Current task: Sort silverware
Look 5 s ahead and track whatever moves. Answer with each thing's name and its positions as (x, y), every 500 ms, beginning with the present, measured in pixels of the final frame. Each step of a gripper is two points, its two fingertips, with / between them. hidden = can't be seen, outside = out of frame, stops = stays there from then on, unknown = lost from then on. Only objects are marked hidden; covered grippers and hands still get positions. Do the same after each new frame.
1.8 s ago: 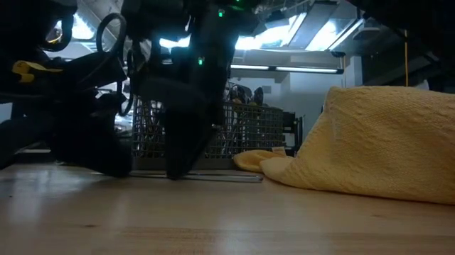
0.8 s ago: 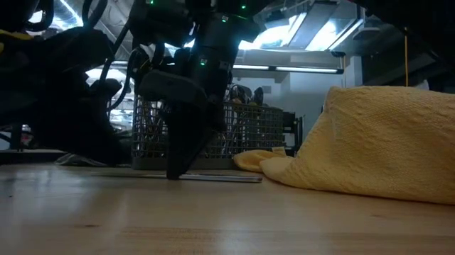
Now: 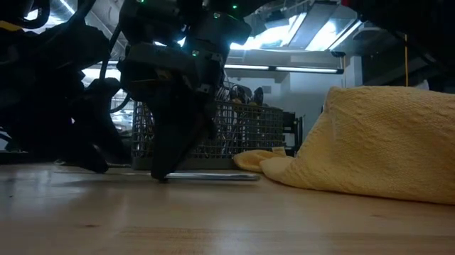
silver table knife: (171, 176) (173, 174) (175, 172) (177, 169) (178, 167) (179, 166) (179, 161) (182, 150) (191, 132) (187, 119) (175, 129)
robot's left gripper: (124, 157)/(108, 169) (119, 163)/(102, 175) (119, 163)/(101, 174) (119, 163)/(104, 173) (108, 169)/(108, 170) (104, 169)/(104, 169) (102, 169)/(102, 169) (108, 146)/(107, 146) (121, 118)/(121, 118) (131, 90)/(131, 90) (97, 104)/(97, 104)
robot's right gripper: (156, 175)/(160, 177) (154, 173)/(158, 175) (152, 167)/(156, 171) (144, 155)/(148, 160) (144, 157)/(148, 162) (143, 157)/(148, 162) (172, 156)/(180, 165) (204, 106)/(208, 111) (203, 115)/(207, 116) (187, 146)/(194, 146) (217, 175)/(223, 172)

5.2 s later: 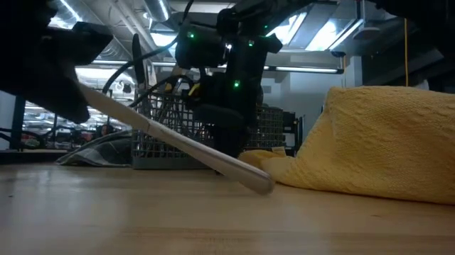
silver table knife: (171, 138) (102, 161) (34, 183) (33, 188) stops
robot's left gripper: (88, 118)/(88, 118) (54, 8)/(54, 8) outside outside outside outside outside outside outside outside outside
robot's right gripper: (223, 178)/(228, 175) (252, 147)/(253, 146) (250, 127)/(251, 127) (238, 123)/(239, 124) (263, 114)/(260, 116) (303, 79)/(296, 85) outside outside outside outside outside

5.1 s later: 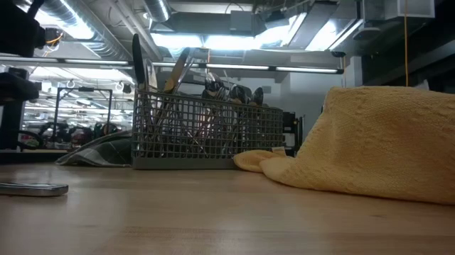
silver table knife: (32, 189) (32, 189) (32, 189) (35, 187) (42, 182) (53, 173) (65, 166) (80, 156) (97, 131) (111, 109) (112, 105)
robot's left gripper: outside outside outside outside outside outside (4, 171)/outside (35, 165)/(28, 163) (75, 138)/(70, 132) (99, 115)/(96, 107) (101, 112)/(99, 103)
robot's right gripper: outside outside outside outside outside outside/(172, 3) (115, 99)/(139, 101) (125, 100)/(139, 92) (138, 102)/(147, 89) (146, 94)/(152, 80) (145, 103)/(150, 87)

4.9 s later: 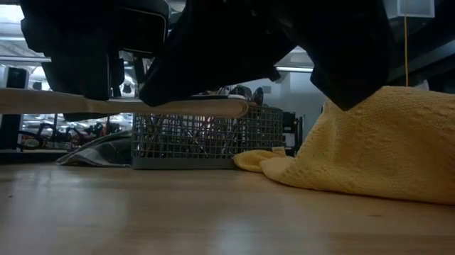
silver table knife: (112, 105) (111, 104) (114, 96) (117, 91) (118, 91) (126, 42) hidden hidden hidden hidden hidden
robot's left gripper: (101, 112)/(99, 103) (96, 111)/(95, 102) (97, 110)/(95, 101) (101, 97)/(99, 87) (75, 46)/(69, 34) outside outside outside outside (115, 35)/(115, 31) (138, 10)/(137, 5)
robot's right gripper: (145, 101)/(150, 85) (140, 116)/(145, 101) (139, 116)/(143, 106) (137, 119)/(137, 116) (134, 119)/(136, 117) (146, 83)/(148, 82) outside outside outside (249, 42)/(250, 44) outside/(196, 2)

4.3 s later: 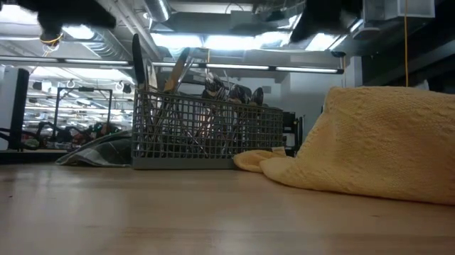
silver table knife: hidden hidden hidden (222, 13) (215, 11) (209, 10) (197, 11) (168, 17) (139, 31) (133, 35) (144, 49)
robot's left gripper: (115, 18)/(115, 16) (120, 17)/(119, 11) outside outside outside outside outside outside outside outside (147, 17)/(147, 17)
robot's right gripper: (293, 40)/(294, 40) outside outside outside outside outside outside (190, 2)/(192, 12) (213, 57)/(215, 65) (221, 74)/(222, 80) (222, 77)/(223, 82)

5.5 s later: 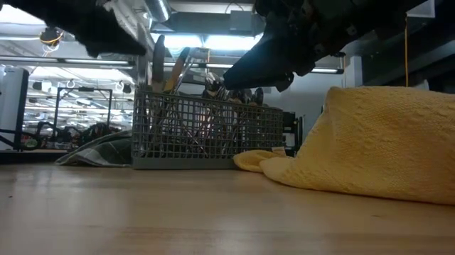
silver table knife: (143, 90) (144, 97) stops
robot's left gripper: (147, 49)/(147, 49) (141, 69)/(143, 66) (134, 20)/(135, 13) (100, 26)/(100, 18) (113, 28)/(117, 22) (141, 43)/(146, 38) (150, 83)/(155, 78) (122, 120)/(127, 118) (119, 139)/(121, 138) (112, 153)/(113, 153) (110, 155)/(110, 155)
robot's right gripper: (224, 80)/(224, 85) (223, 80)/(224, 85) (198, 52)/(200, 54) outside (220, 3)/(222, 7) (237, 28)/(238, 31) (251, 44)/(252, 47) (255, 49)/(256, 51) stops

